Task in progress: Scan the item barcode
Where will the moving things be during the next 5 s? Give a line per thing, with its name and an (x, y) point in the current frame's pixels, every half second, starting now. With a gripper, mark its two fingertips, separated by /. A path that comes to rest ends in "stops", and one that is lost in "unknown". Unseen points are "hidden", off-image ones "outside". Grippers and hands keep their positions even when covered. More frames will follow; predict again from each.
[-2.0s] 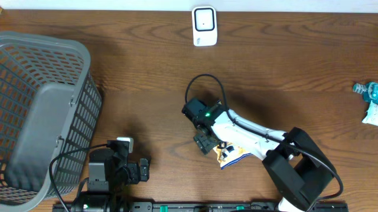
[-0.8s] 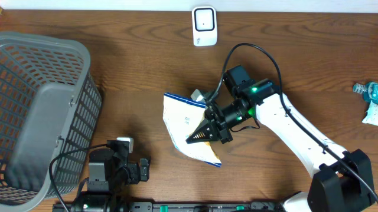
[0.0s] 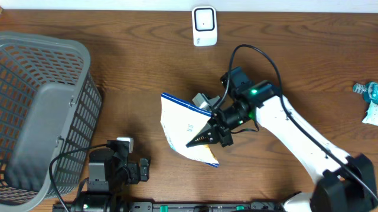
yellow and white snack bag: (188, 128) (207, 125) (237, 104) (228, 58) (230, 30) (246, 20) (283, 36) (315, 52) (329, 70) (337, 81) (337, 81)
robot's right gripper: (186, 143)/(186, 143) (207, 128)/(208, 128) (230, 105)/(230, 105) (220, 57)/(221, 56) (225, 28)/(225, 28) (217, 26)/(217, 25) (234, 33)/(234, 33) (325, 60)/(325, 61) (334, 71)/(363, 83) (331, 29)/(362, 44) (343, 63)/outside

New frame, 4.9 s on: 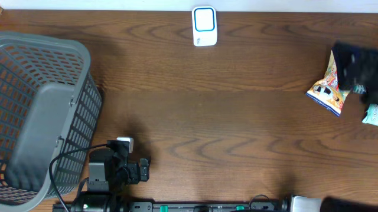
robot's right gripper: (340, 47)/outside (359, 138)/outside (337, 193)/outside (312, 163)/(366, 155) (274, 111)/(309, 94) (260, 113)/(289, 92) (254, 123)/(282, 101) (268, 121)/(301, 109) (269, 122)/(300, 118) stops

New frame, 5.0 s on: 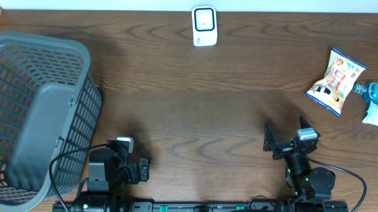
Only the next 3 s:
robot's left gripper: (122, 156)/(149, 158) (122, 152)/(149, 155) (115, 122)/(145, 128) (97, 121)/(129, 120) stops

